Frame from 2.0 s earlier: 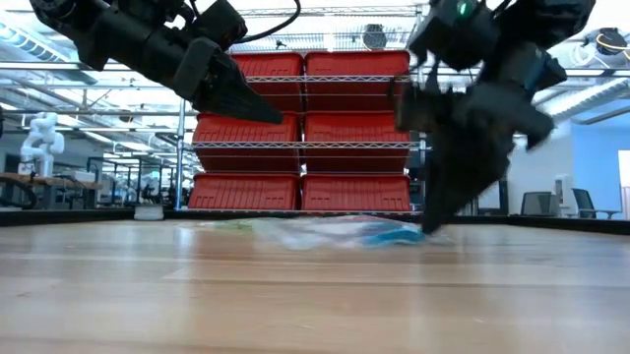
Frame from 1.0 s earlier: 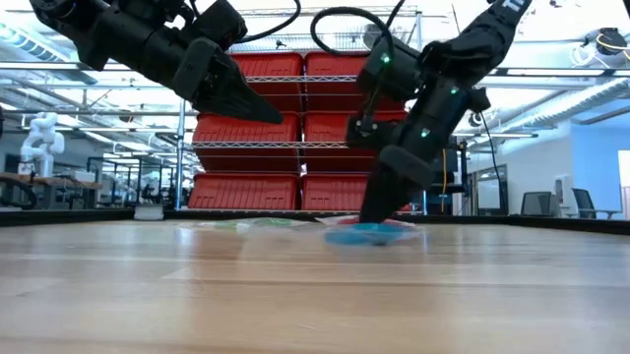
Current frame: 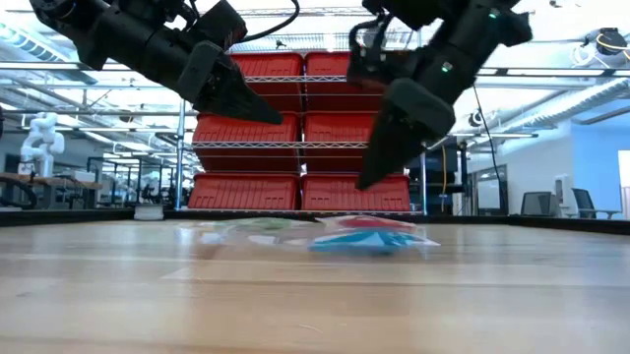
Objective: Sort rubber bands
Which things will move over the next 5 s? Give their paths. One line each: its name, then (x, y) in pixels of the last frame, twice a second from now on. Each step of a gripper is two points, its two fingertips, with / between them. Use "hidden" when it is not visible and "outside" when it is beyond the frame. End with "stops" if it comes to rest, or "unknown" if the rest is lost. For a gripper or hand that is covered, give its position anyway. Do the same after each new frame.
clear zip bag with blue rubber bands: (322, 239) (322, 239) (310, 236) (303, 234) (303, 234) (305, 236) (307, 238) (307, 238) (306, 238) (308, 205) (310, 164)
robot's left gripper: (281, 121)/(282, 121) (280, 122)/(281, 122) (275, 131)/(275, 132) (238, 174)/(234, 177) (195, 217)/(189, 220) (218, 226)/(215, 230) (257, 210)/(255, 215) (233, 178)/(233, 179) (232, 141)/(231, 141) (241, 123)/(241, 123) (256, 69)/(255, 68)
robot's right gripper: (357, 188)/(358, 187) (303, 226)/(303, 226) (330, 223)/(330, 223) (410, 236)/(410, 236) (396, 236)/(396, 236) (396, 244)/(396, 244) (380, 164)/(380, 164) (288, 168)/(289, 169) (277, 214)/(282, 215) (279, 231)/(280, 231) (314, 121)/(314, 121)

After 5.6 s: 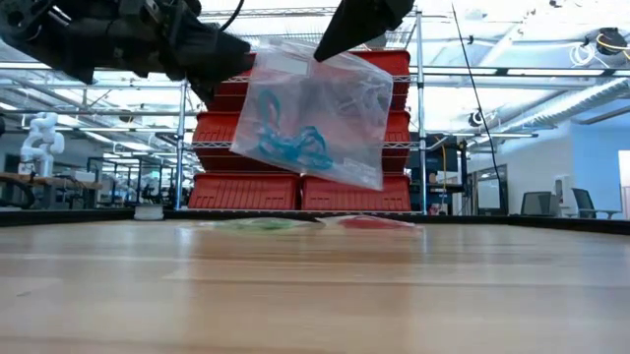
clear zip bag with blue rubber bands: (313, 114) (314, 114) (316, 117) (312, 135) (311, 140) (312, 141) (307, 142) (302, 143) (300, 144) (299, 144) (295, 178)
robot's left gripper: (257, 62)/(250, 48) (278, 55)/(273, 40) (275, 50)/(275, 49) (268, 67)/(268, 67) (269, 67)/(269, 67) (270, 66)/(270, 66) (270, 67)/(270, 67) (271, 68)/(271, 68) (271, 68)/(271, 68) (271, 68)/(271, 68) (274, 77)/(272, 72)
robot's right gripper: (316, 58)/(316, 58) (316, 58)/(316, 58) (320, 62)/(321, 62) (291, 22)/(294, 30) (271, 40)/(277, 50) (269, 64)/(275, 71) (277, 67)/(277, 68) (316, 99)/(317, 99) (364, 121)/(364, 121) (389, 128)/(389, 128) (375, 123)/(377, 121)

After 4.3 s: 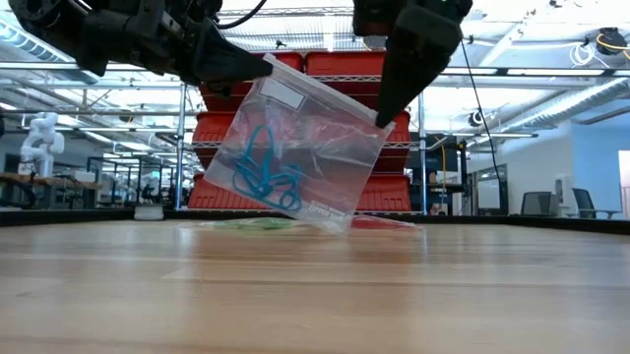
clear zip bag with blue rubber bands: (300, 144) (297, 145) (293, 221) (292, 226) (300, 232) (307, 238) stops
clear zip bag with green rubber bands: (256, 224) (256, 224) (256, 224) (256, 224) (256, 224) (256, 224) (256, 224) (251, 224) (243, 224) (223, 226) (197, 229)
clear zip bag with red rubber bands: (368, 223) (368, 223) (368, 223) (368, 223) (368, 223) (368, 223) (368, 223) (405, 225) (451, 228) (530, 235) (553, 243)
robot's left gripper: (271, 68)/(271, 68) (271, 70)/(270, 68) (272, 89)/(273, 84) (252, 136)/(252, 136) (248, 143)/(248, 143) (238, 171)/(238, 171) (246, 209)/(246, 209) (247, 231)/(247, 231) (230, 247)/(230, 247) (200, 249)/(200, 249) (216, 204)/(216, 204)
robot's right gripper: (381, 127)/(381, 127) (380, 125)/(381, 124) (364, 119)/(367, 117) (353, 217)/(353, 216) (368, 246)/(368, 246) (367, 152)/(367, 152) (380, 188)/(380, 188) (382, 229)/(382, 229) (449, 234)/(449, 234) (525, 241)/(525, 241) (524, 225)/(524, 225)

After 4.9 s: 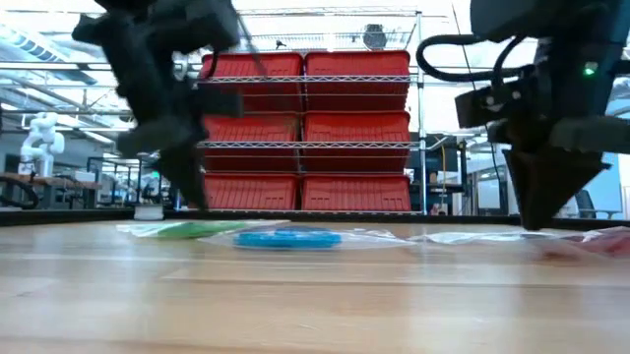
clear zip bag with green rubber bands: (199, 229) (172, 230) (103, 232) (105, 232) (112, 231) stops
clear zip bag with red rubber bands: (553, 243) (553, 243) (553, 243) (551, 242) (539, 240) (529, 237) stops
robot's left gripper: (205, 211)/(205, 211) (187, 236)/(187, 236) (119, 208)/(118, 208) (162, 210)/(162, 211) (174, 233)/(174, 234) (177, 230)/(177, 231) (184, 216)/(184, 216) (189, 213)/(189, 213) (190, 212)/(190, 213) (212, 193)/(212, 193) (259, 40)/(258, 40)
robot's right gripper: (529, 229)/(529, 229) (518, 219)/(518, 219) (517, 218)/(517, 218) (463, 234)/(463, 234) (458, 239)/(458, 239) (450, 225)/(450, 225) (358, 206)/(358, 206) (366, 233)/(366, 233) (369, 227)/(369, 227) (365, 162)/(365, 162) (438, 96)/(438, 96)

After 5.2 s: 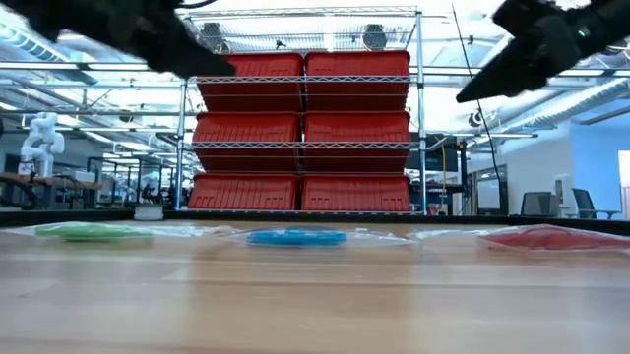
robot's left gripper: (233, 69)/(233, 69) (187, 95)/(187, 94) (166, 82)/(166, 82) (164, 88)/(164, 88) (166, 107)/(167, 107) (159, 112)/(160, 112) stops
robot's right gripper: (454, 99)/(454, 99) (485, 88)/(485, 88) (489, 70)/(489, 70) (481, 94)/(481, 94) (477, 105)/(477, 105) (476, 110)/(476, 110) stops

